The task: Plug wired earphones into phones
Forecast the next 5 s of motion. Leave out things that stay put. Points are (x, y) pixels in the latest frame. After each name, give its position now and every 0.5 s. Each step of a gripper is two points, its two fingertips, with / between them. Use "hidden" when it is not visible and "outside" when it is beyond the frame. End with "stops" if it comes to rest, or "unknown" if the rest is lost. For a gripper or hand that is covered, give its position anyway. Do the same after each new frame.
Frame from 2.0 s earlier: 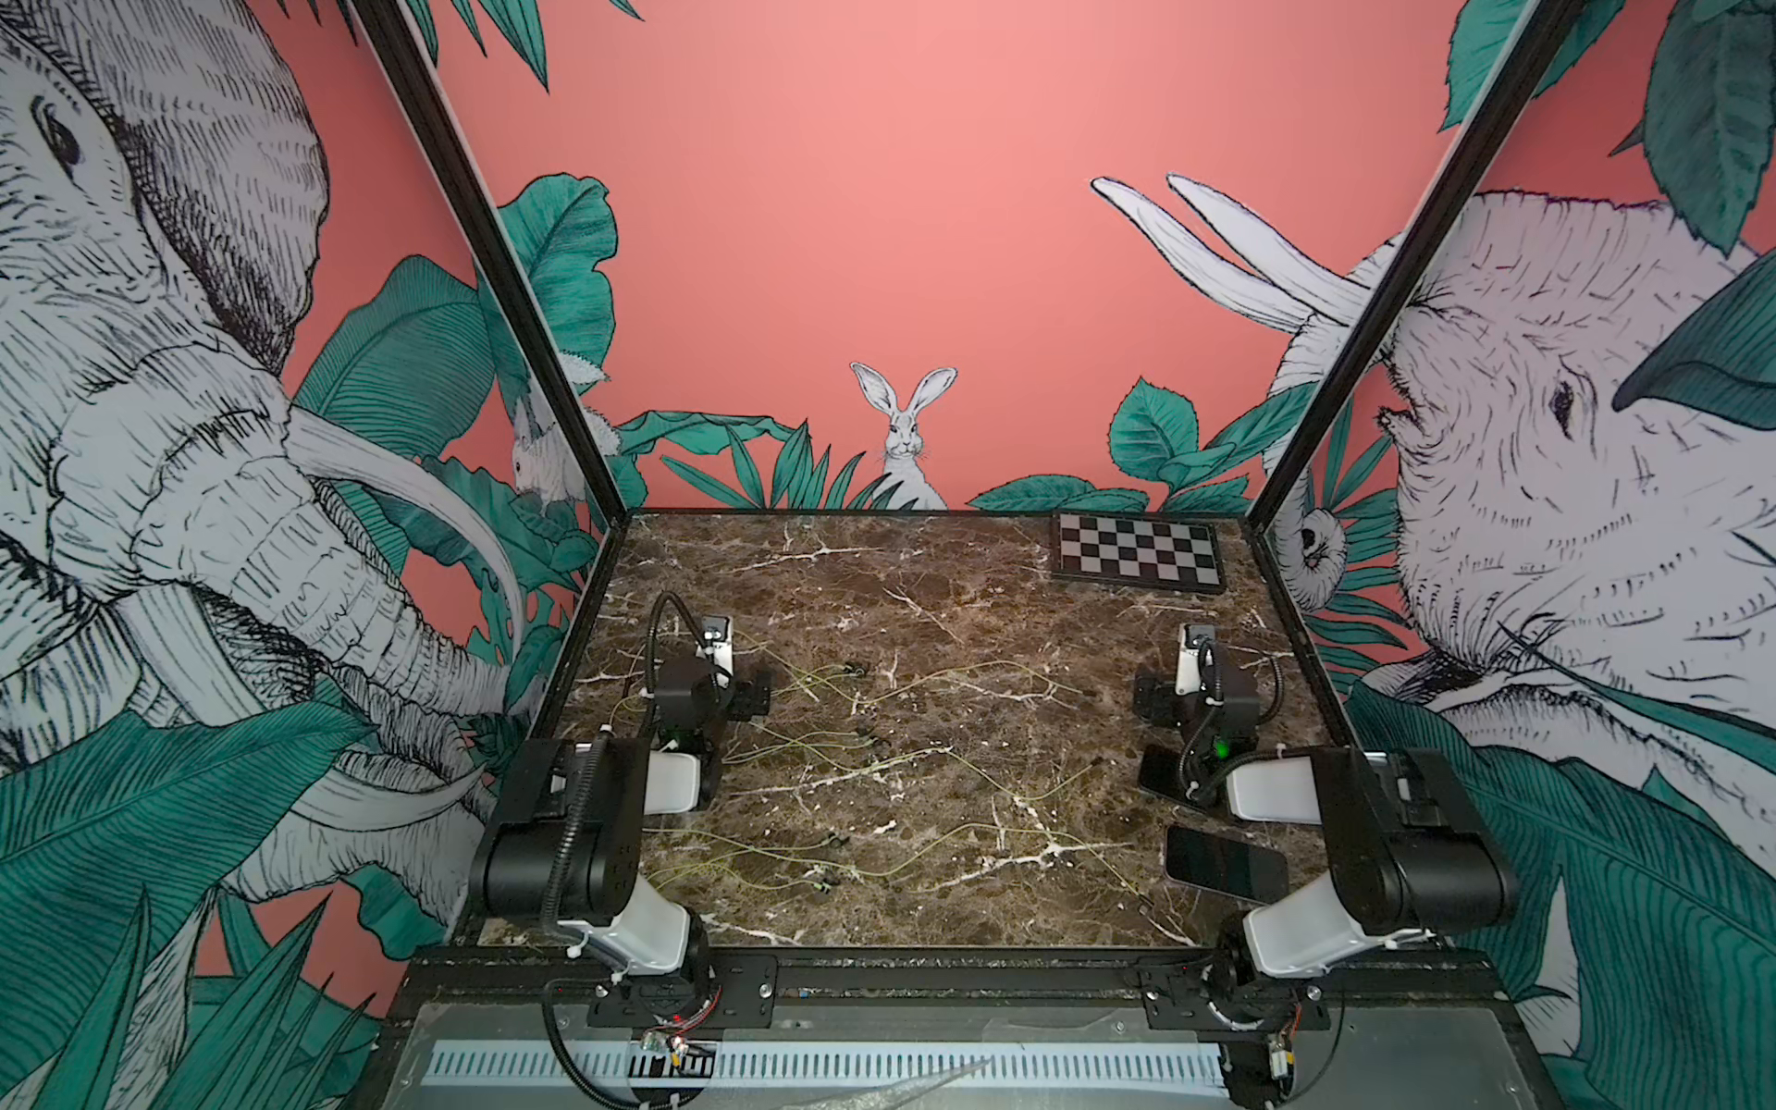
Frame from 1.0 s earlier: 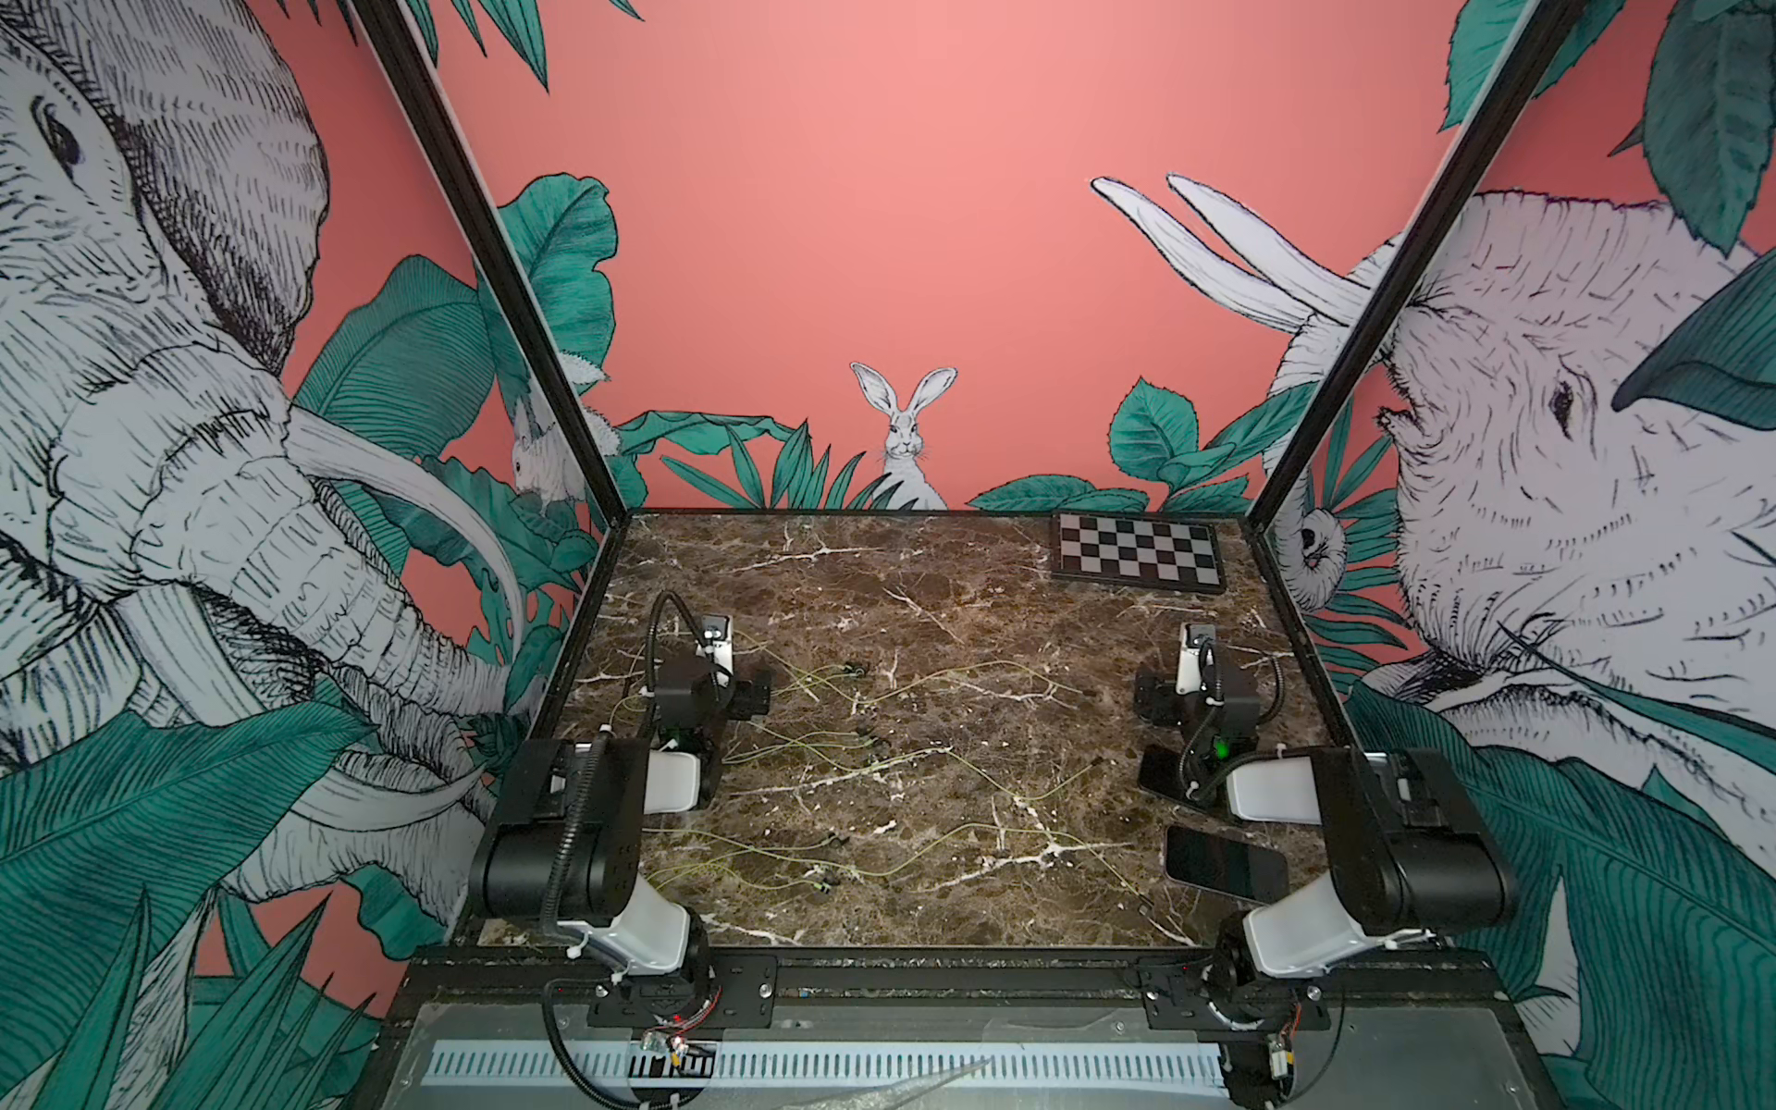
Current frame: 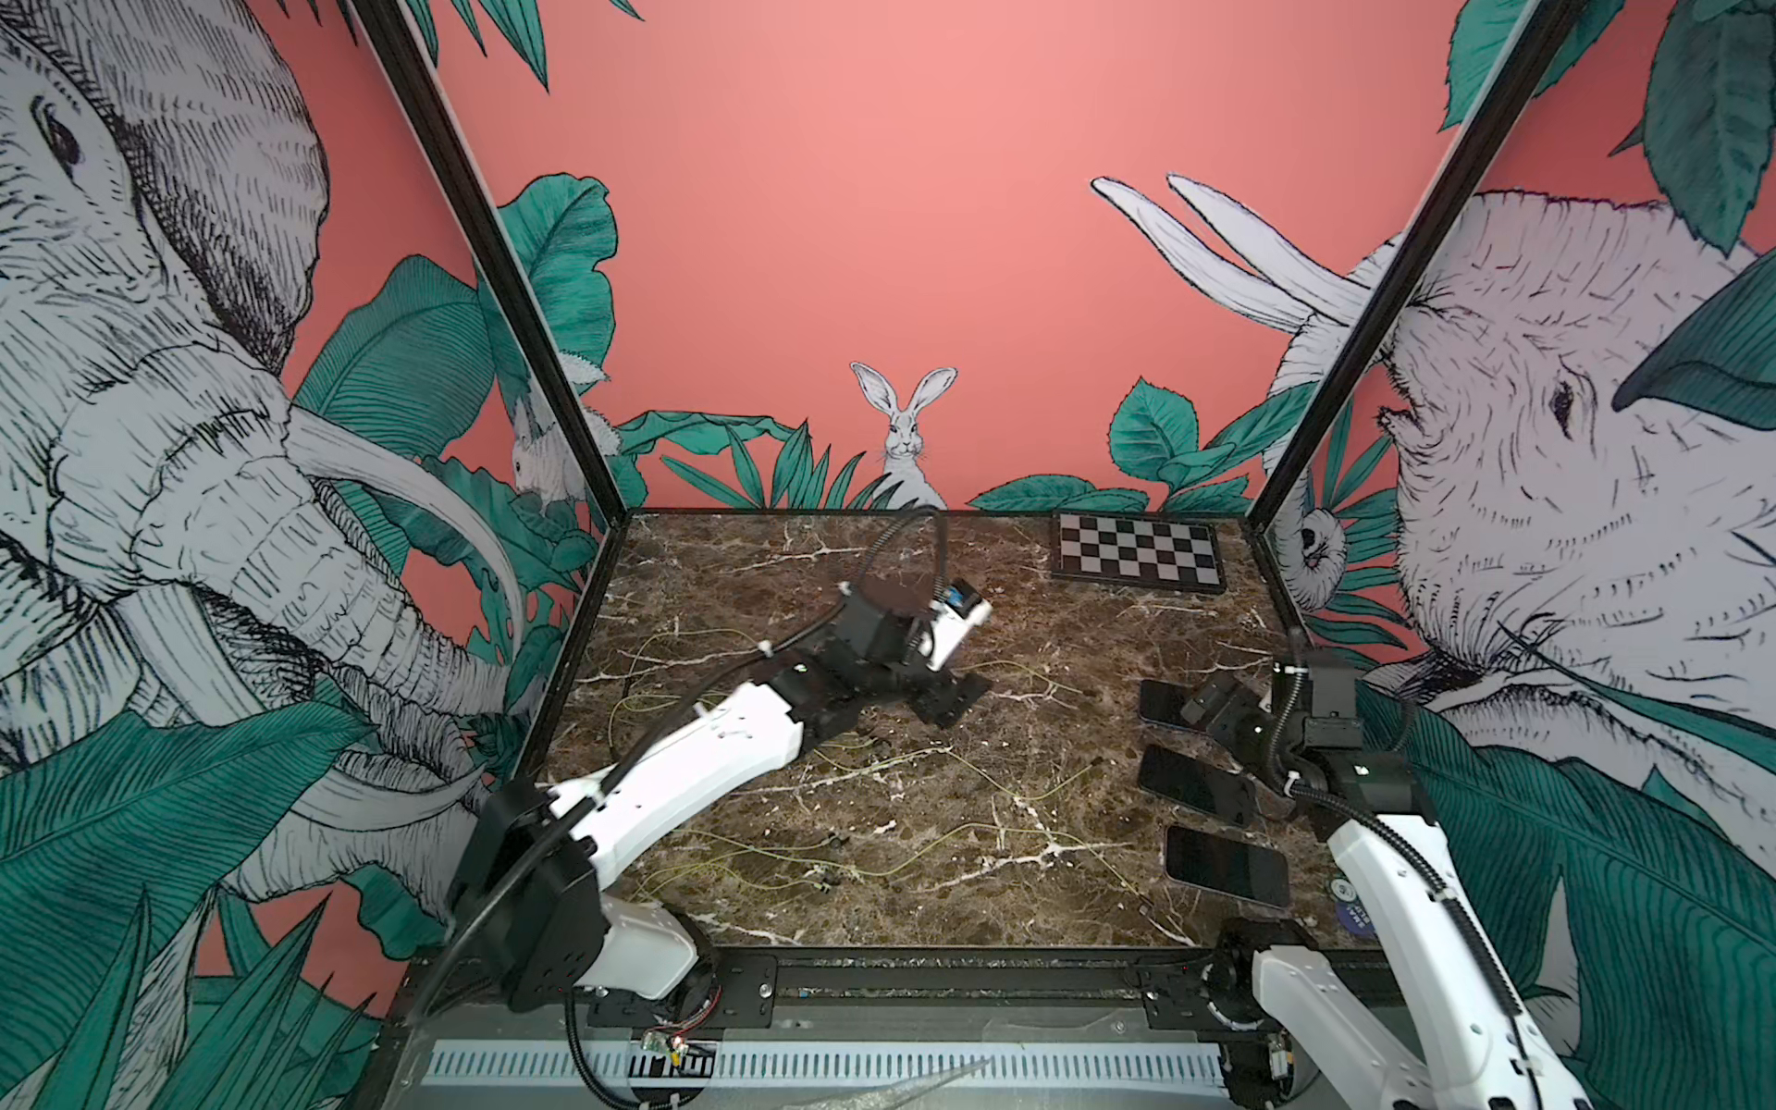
left gripper: (955, 721)/(988, 683) (1002, 857)/(1032, 838) (979, 857)/(1010, 846) (978, 856)/(1011, 844) (982, 848)/(1017, 834) (969, 846)/(1007, 829) (958, 846)/(999, 826) (950, 847)/(989, 824) (942, 850)/(980, 825) (937, 853)/(974, 826) (980, 821)/(1003, 802)
right gripper: (1185, 713)/(1204, 685) (1193, 769)/(1210, 738) (1189, 769)/(1206, 738) (1196, 764)/(1213, 733) (1196, 738)/(1213, 707) (1148, 723)/(1165, 700) (1092, 751)/(1118, 736) (1072, 798)/(1097, 776) (1086, 798)/(1103, 775) (1095, 775)/(1114, 754) (1102, 761)/(1118, 718)

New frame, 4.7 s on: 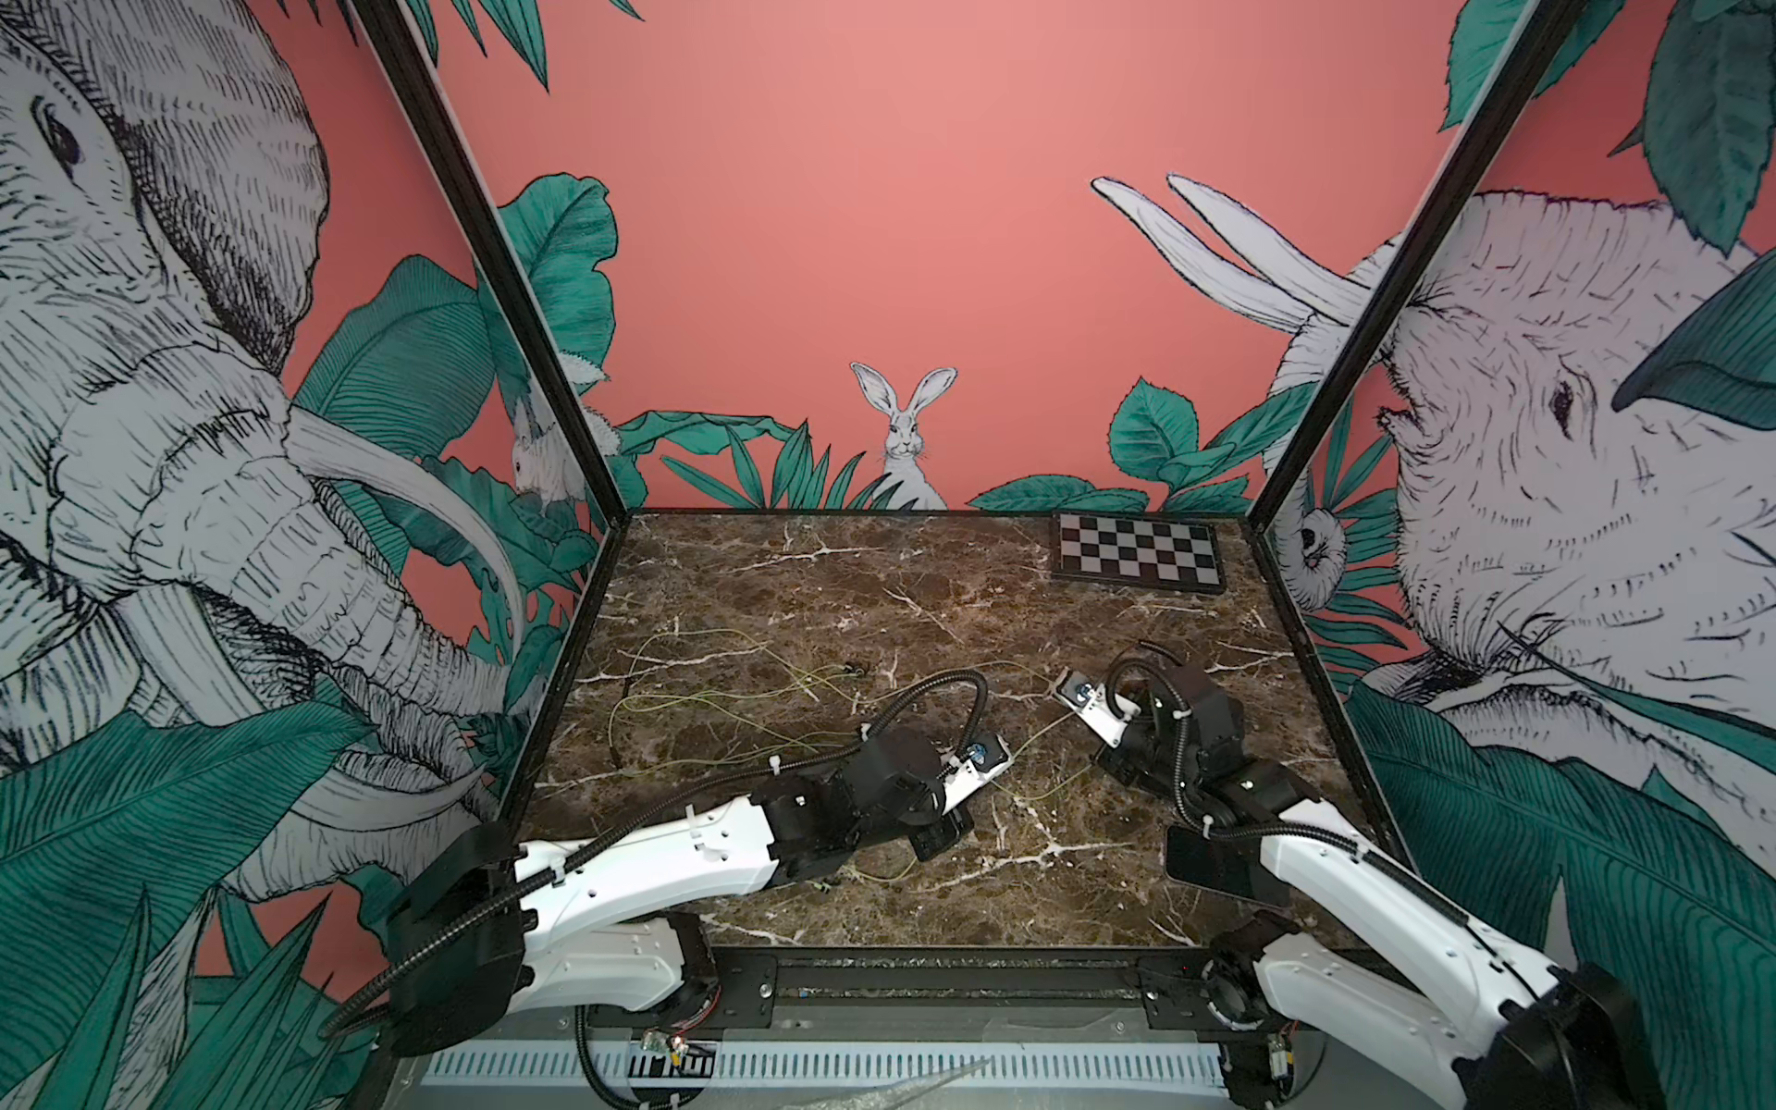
left gripper: (935, 855)/(971, 827) (1010, 799)/(1024, 785) (1029, 753)/(1036, 744) (1045, 728)/(1051, 721) (1057, 715)/(1062, 709) (1047, 708)/(1052, 701) (1013, 694)/(1018, 685) (955, 727)/(963, 719) (957, 730)/(965, 721) (973, 721)/(980, 713) (996, 714)/(1001, 705)
right gripper: (1099, 766)/(1118, 746) (1104, 758)/(1118, 699) (1074, 700)/(1074, 674) (1064, 685)/(1061, 667) (1060, 683)/(1059, 666) (1070, 694)/(1073, 678) (1093, 721)/(1099, 708) (1027, 680)/(1046, 652) (1013, 674)/(1022, 659) (1017, 676)/(1024, 665) (1027, 687)/(1033, 678)

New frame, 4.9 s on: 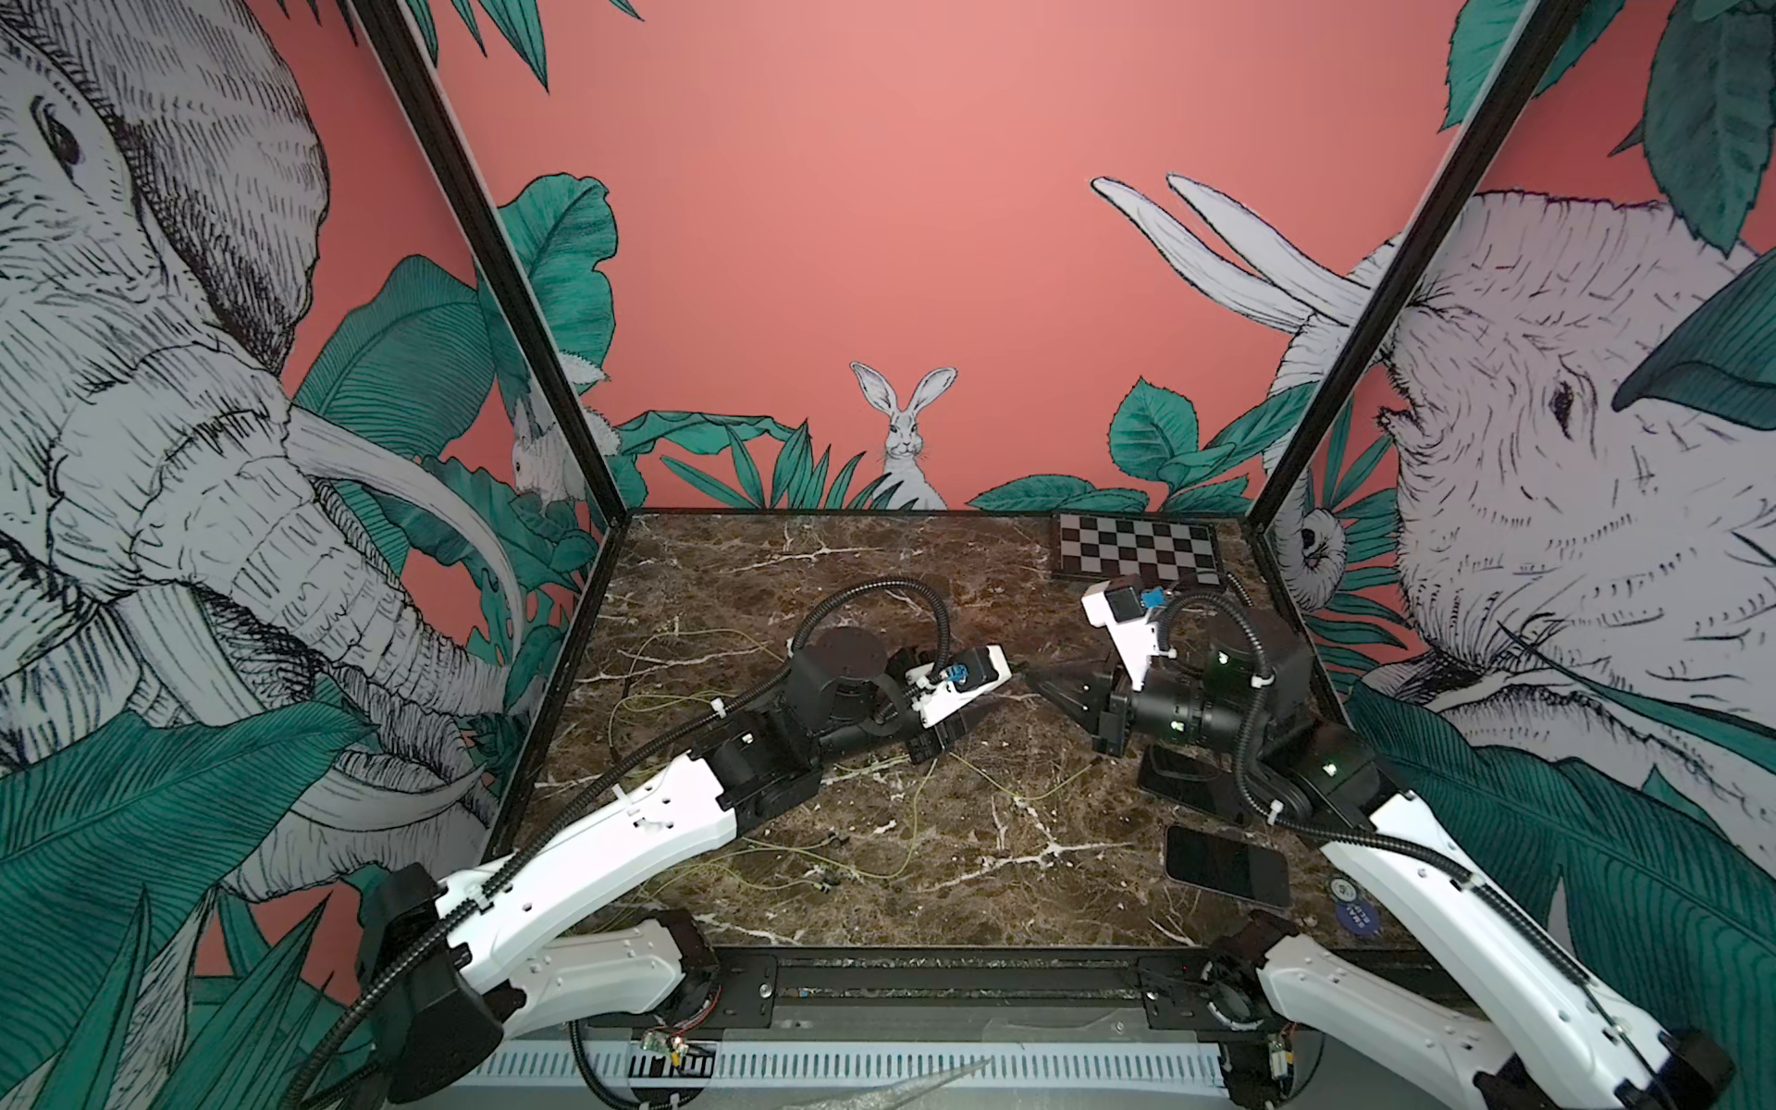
left gripper: (988, 713)/(993, 705) (1027, 716)/(1030, 708) (1038, 733)/(1041, 724) (1040, 733)/(1043, 724) (1043, 733)/(1046, 724) (1025, 727)/(1028, 719) (985, 720)/(990, 712) stops
right gripper: (1021, 677)/(1027, 669) (1052, 724)/(1057, 713) (1043, 727)/(1049, 716) (1041, 728)/(1046, 717) (1038, 730)/(1044, 718) (1080, 783)/(1093, 758) (1163, 859)/(1195, 843) (1182, 885)/(1222, 867) stops

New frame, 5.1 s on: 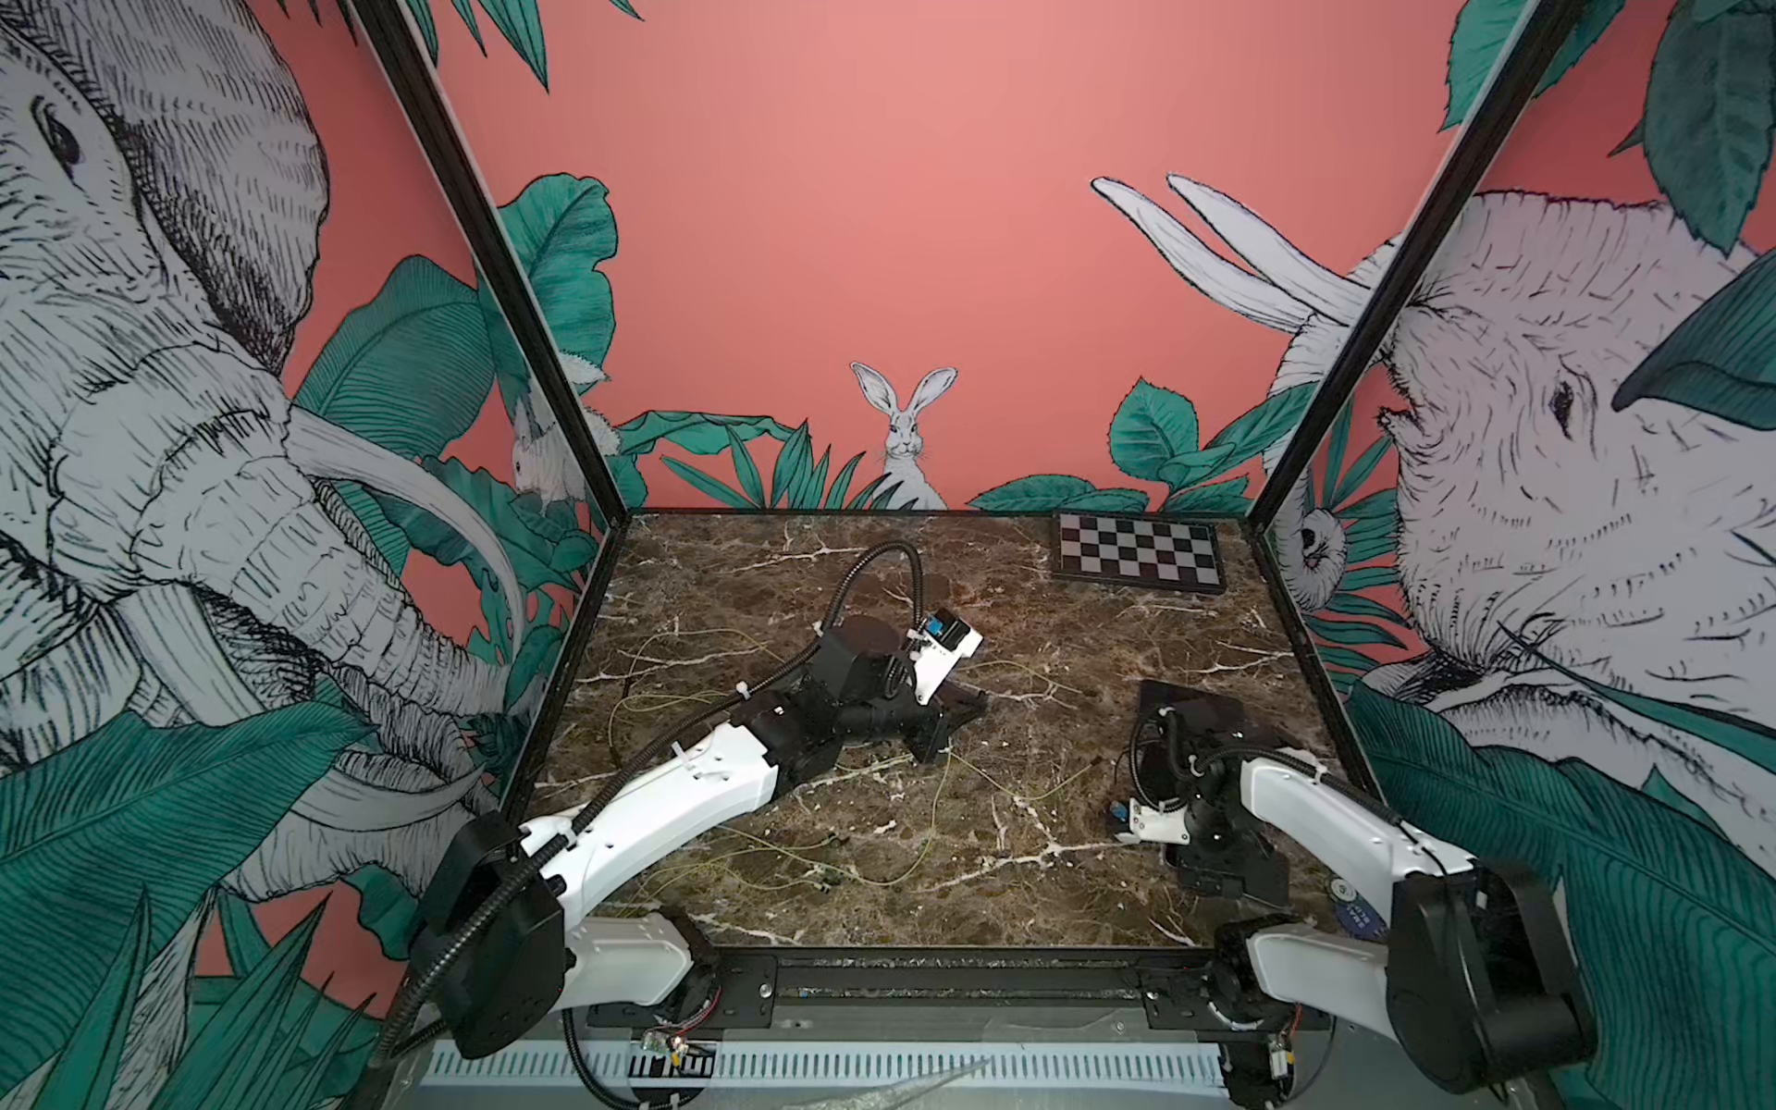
right gripper: (1185, 891)/(1229, 869) (1183, 887)/(1228, 868) (1182, 883)/(1228, 867) (1193, 886)/(1238, 869) (1193, 889)/(1238, 870) (1193, 891)/(1238, 871) (1193, 889)/(1238, 870) (1182, 880)/(1225, 861) (1147, 864)/(1189, 845) (1125, 862)/(1170, 842) (1143, 873)/(1188, 852)

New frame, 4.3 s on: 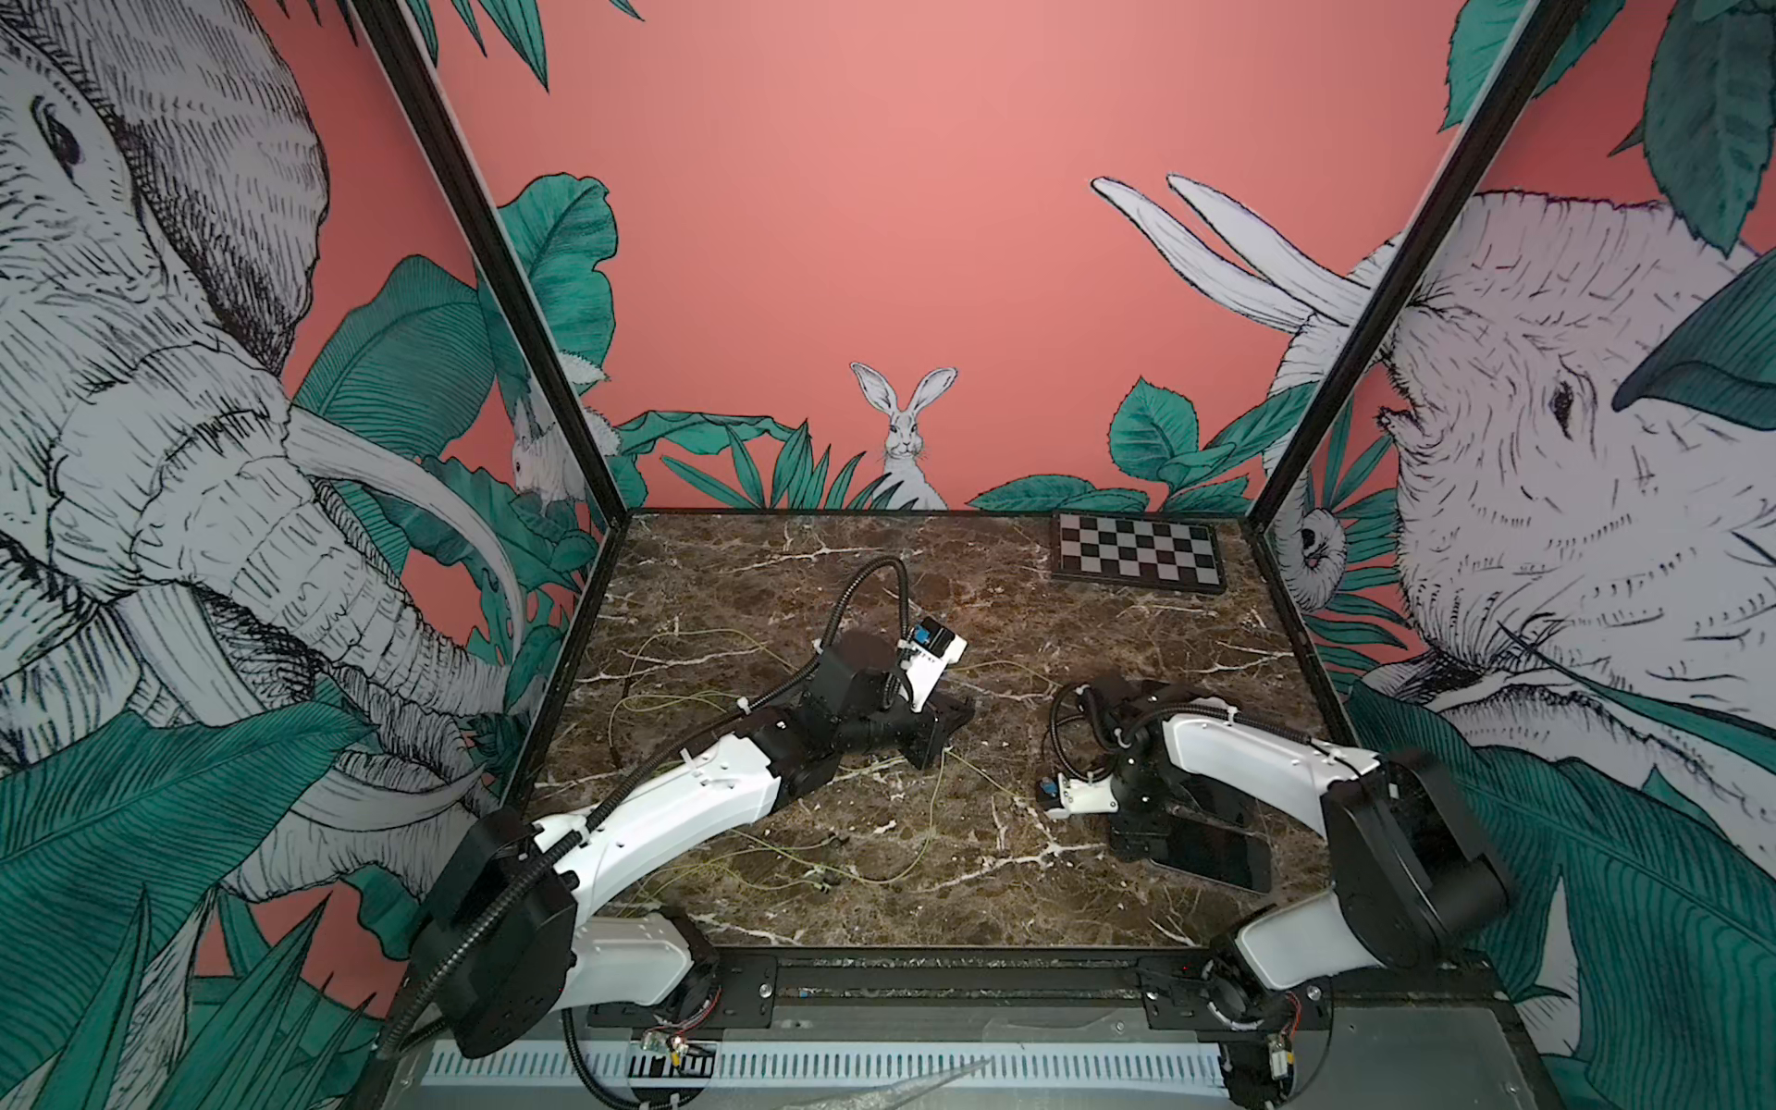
black smartphone: (1210, 852) (1210, 852) (1210, 852) (1210, 852) (1210, 852) (1200, 851) (1173, 849) (1168, 848) (1166, 846) (1154, 847) (1143, 850)
right gripper: (1118, 857)/(1163, 838) (1136, 868)/(1181, 848) (1154, 879)/(1198, 858) (1168, 886)/(1213, 865) (1168, 879)/(1213, 858) (1161, 874)/(1202, 850) (1142, 874)/(1174, 838) (1141, 875)/(1171, 834) (1141, 871)/(1170, 832) (1139, 872)/(1163, 830) (1134, 878)/(1153, 830)

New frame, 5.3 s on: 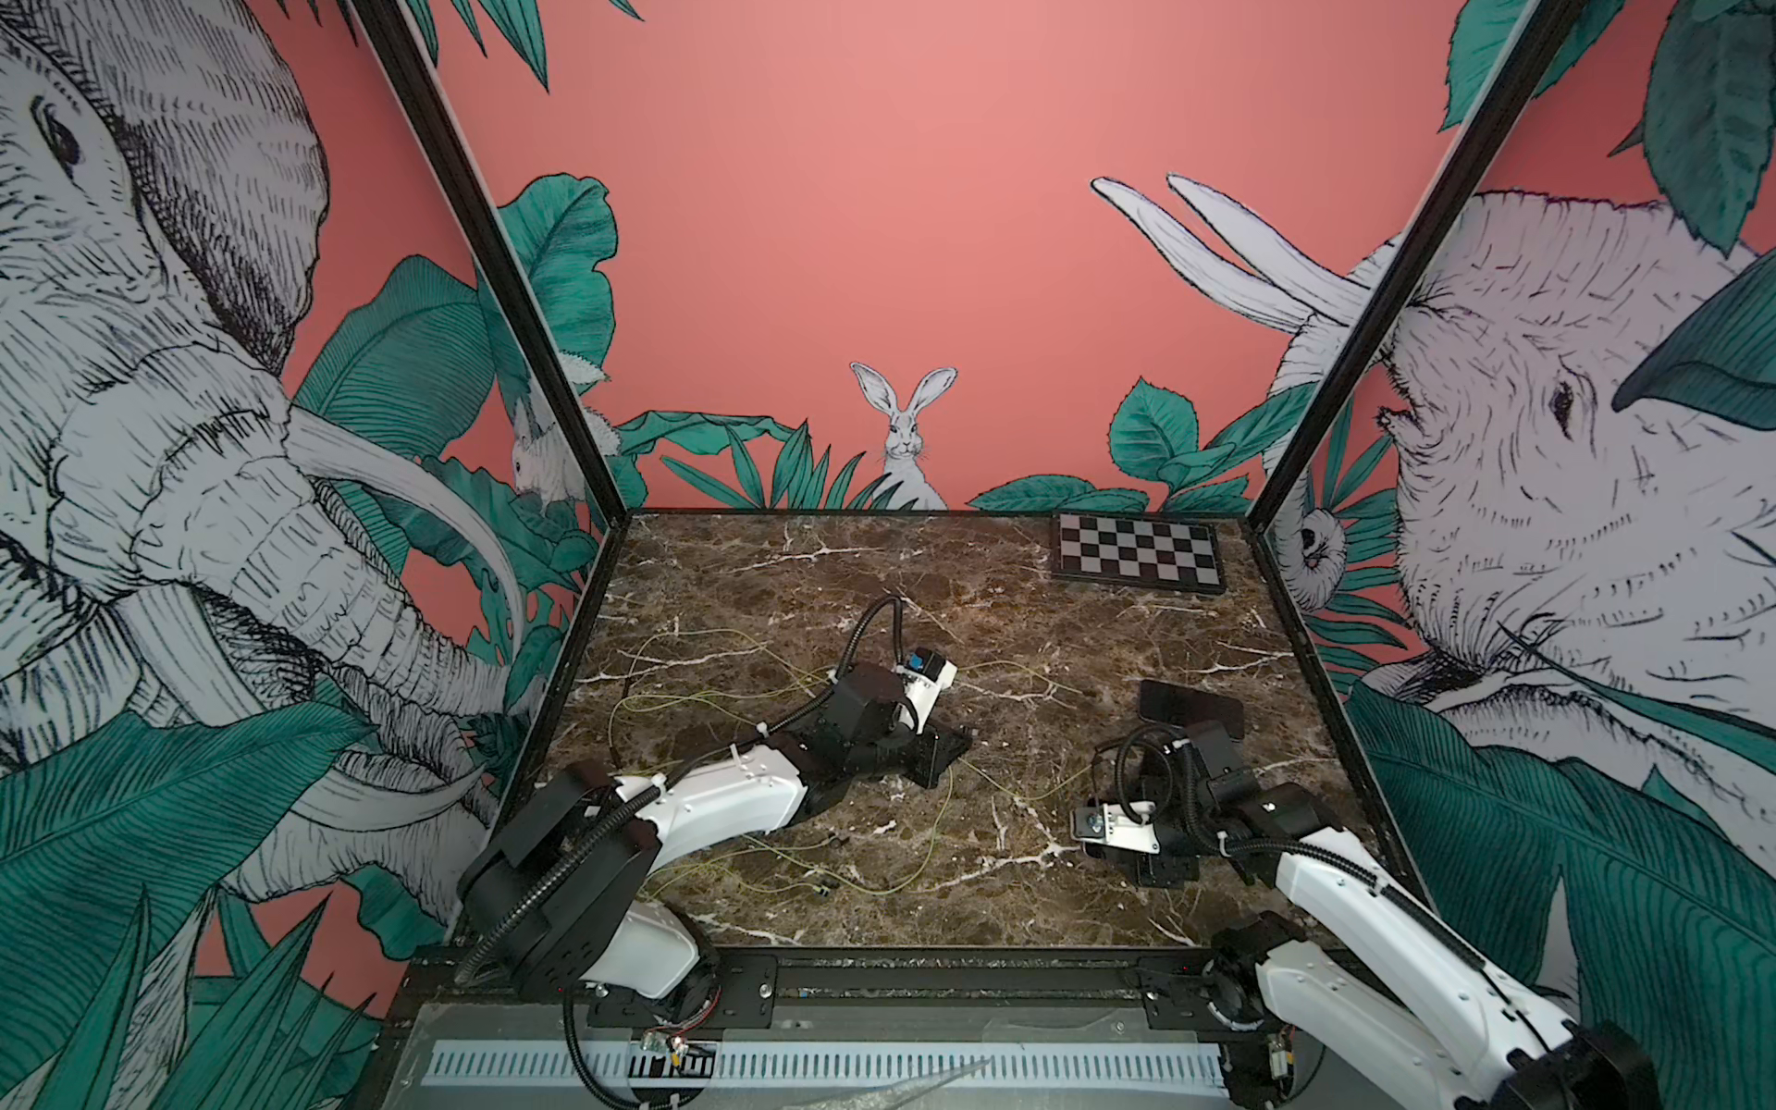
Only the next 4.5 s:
black smartphone: (1141, 852) (1121, 832) (1110, 816) stops
left gripper: (968, 746)/(974, 738) (993, 769)/(999, 760) (1032, 785)/(1038, 777) stops
right gripper: (1132, 882)/(1149, 832) (1118, 857)/(1138, 813) (1107, 841)/(1127, 796) stops

